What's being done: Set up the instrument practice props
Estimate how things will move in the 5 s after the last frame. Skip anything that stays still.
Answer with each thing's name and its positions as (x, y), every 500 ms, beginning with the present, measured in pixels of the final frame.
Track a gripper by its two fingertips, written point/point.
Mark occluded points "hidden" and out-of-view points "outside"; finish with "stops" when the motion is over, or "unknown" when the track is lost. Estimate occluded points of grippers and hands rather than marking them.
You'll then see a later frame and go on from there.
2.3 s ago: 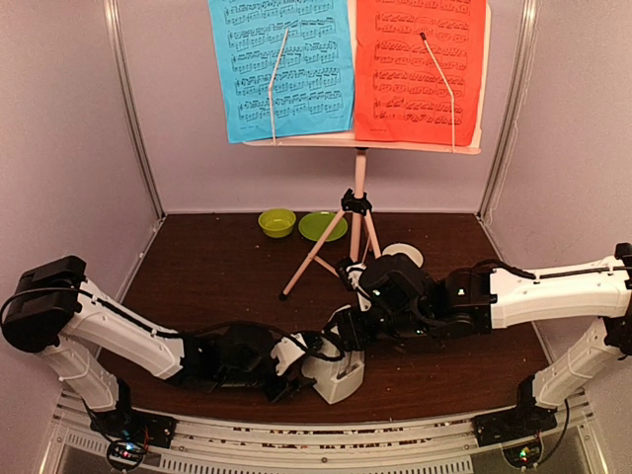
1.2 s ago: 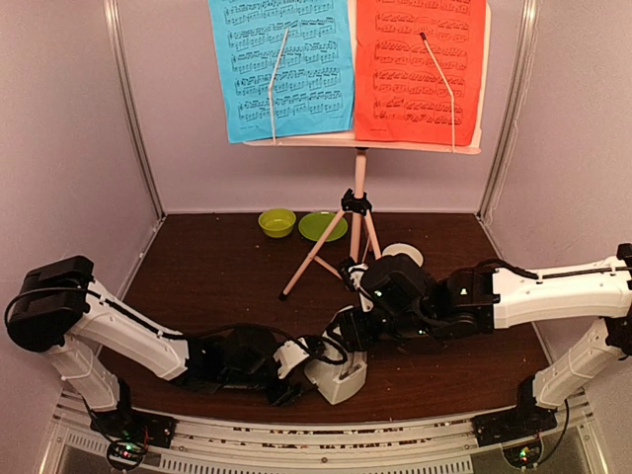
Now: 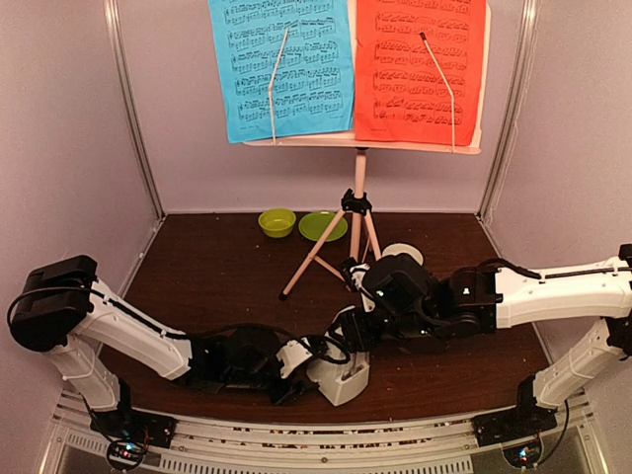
white metronome: (341, 361) (342, 349) (325, 355) (316, 358) (316, 358) (316, 358) (316, 358) (316, 358) (314, 357) stops
clear plastic metronome cover: (350, 354) (351, 340) (330, 348) (316, 353) (316, 353) (316, 353) (316, 353) (316, 353) (313, 352) (307, 350) hidden
robot's left gripper: (308, 365)/(317, 387) (294, 338)/(315, 373) (242, 301)/(280, 322) (221, 306)/(259, 323) (219, 307)/(258, 325) (248, 291)/(287, 312) (296, 308)/(345, 323) (305, 334)/(348, 338) (292, 342)/(335, 347) (290, 338)/(325, 343) (295, 335)/(328, 345)
robot's right gripper: (331, 330)/(355, 321) (334, 320)/(359, 313) (316, 321)/(345, 321) (296, 323)/(338, 328) (316, 307)/(365, 321) (369, 299)/(407, 313) (391, 311)/(426, 315) (387, 314)/(420, 307) (389, 317)/(419, 307) (378, 323)/(407, 312) (371, 324)/(400, 311)

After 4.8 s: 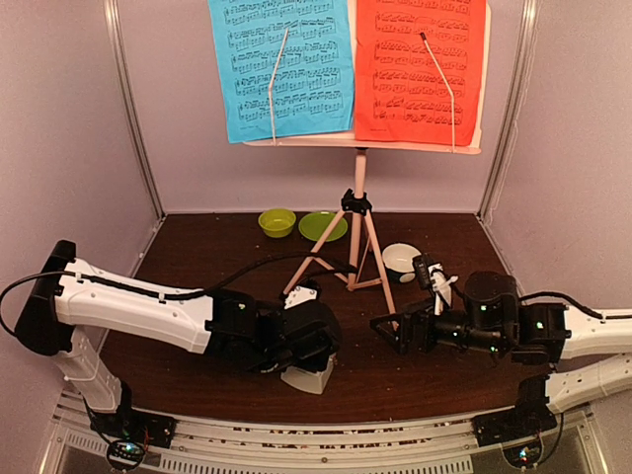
white metronome: (311, 355) (313, 353) (315, 353) (319, 351) (327, 348) (333, 343) (334, 343) (334, 342) (332, 329) (329, 323) (325, 322)
clear plastic metronome cover: hidden hidden hidden hidden hidden (320, 338) (320, 338) (320, 337) (318, 325) (315, 320) (312, 319)
robot's left gripper: (294, 335)/(327, 344) (297, 333)/(328, 349) (303, 330)/(332, 348) (307, 328)/(335, 346) (311, 321)/(338, 341) (317, 314)/(342, 339) (319, 318)/(342, 343) (318, 317)/(342, 342) (316, 308)/(341, 333) (309, 298)/(337, 320) (306, 299)/(334, 322)
robot's right gripper: (372, 323)/(401, 310) (367, 331)/(396, 316) (365, 345)/(390, 329) (360, 361)/(375, 349) (355, 376)/(367, 363) (352, 377)/(361, 366) (353, 371)/(359, 363) (355, 364)/(357, 362) (358, 347)/(358, 347) (355, 331)/(355, 331) (351, 332)/(351, 333)

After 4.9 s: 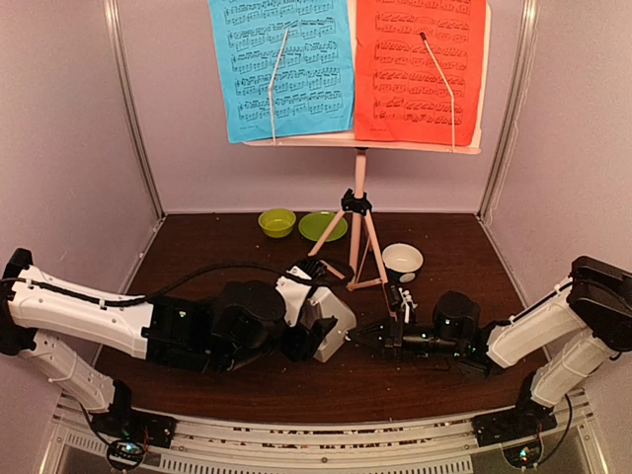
white metronome: (325, 322) (325, 322) (326, 322) (325, 328) (325, 340) stops
clear plastic metronome cover: (312, 319) (312, 319) (312, 319) (313, 324) (315, 334) stops
robot's left gripper: (306, 299)/(334, 321) (306, 301)/(334, 324) (300, 300)/(329, 323) (305, 304)/(334, 323) (312, 316)/(338, 335) (317, 311)/(349, 334) (309, 307)/(338, 329) (311, 305)/(336, 322) (314, 308)/(335, 323) stops
robot's right gripper: (351, 332)/(351, 333) (353, 333)/(353, 333) (352, 330)/(351, 330) (361, 309)/(364, 325) (372, 305)/(386, 317) (374, 296)/(395, 304) (362, 290)/(382, 296) (342, 298)/(362, 302) (334, 303)/(352, 306) stops

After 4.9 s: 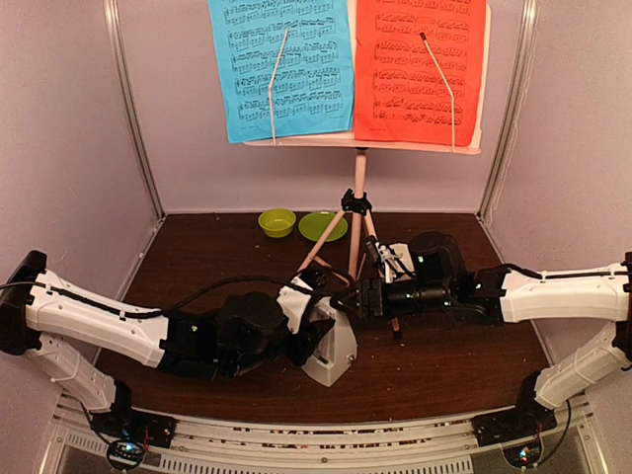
white metronome: (328, 343) (328, 343) (328, 342) (328, 341) (328, 341) (328, 341) (328, 342) (328, 343) (328, 343) (318, 336) (320, 331)
clear plastic metronome cover: (319, 336) (318, 336) (304, 334) (247, 322) (208, 312) (211, 311) (211, 312) (211, 312) (211, 312) (211, 312) hidden
robot's left gripper: (316, 309)/(332, 323) (313, 312)/(329, 326) (307, 320)/(322, 335) (221, 278)/(237, 281) (197, 288)/(212, 289) (200, 274)/(228, 279) (198, 266)/(232, 270) (231, 299)/(262, 306) (272, 330)/(294, 335) (279, 337)/(296, 339) (282, 336)/(299, 337)
robot's right gripper: (333, 303)/(348, 304) (331, 306)/(346, 305) (333, 303)/(347, 301) (332, 301)/(347, 299) (331, 302)/(347, 299) (327, 300)/(347, 297) (332, 304)/(358, 298) (372, 340)/(391, 334) (364, 353)/(375, 351) (341, 339)/(351, 337) (338, 321)/(354, 319)

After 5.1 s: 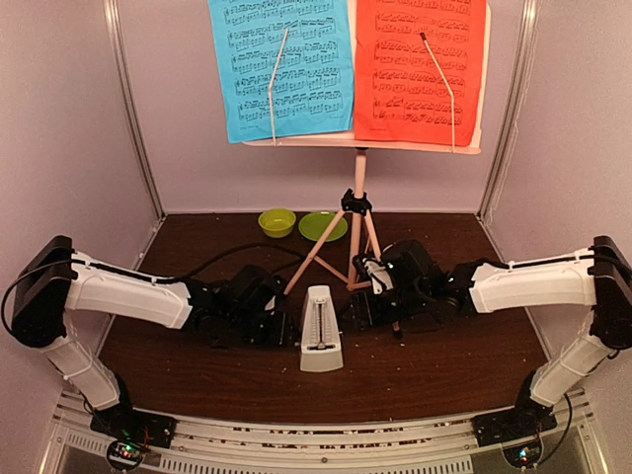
robot's left gripper: (282, 333)/(298, 335) (284, 317)/(301, 320) (284, 315)/(302, 318) (285, 315)/(302, 318) (285, 315)/(302, 318) (286, 314)/(303, 317) (276, 309)/(296, 312) (242, 309)/(262, 310) (219, 306)/(240, 305) (182, 251)/(205, 247) (165, 261)/(199, 252)
robot's right gripper: (338, 318)/(357, 315) (344, 326)/(367, 317) (324, 322)/(348, 311) (319, 313)/(342, 305) (326, 312)/(339, 307) (330, 311)/(344, 306) (343, 307)/(358, 303) (370, 318)/(387, 315) (396, 290)/(422, 292) (430, 228)/(460, 235) (460, 245)/(487, 251)

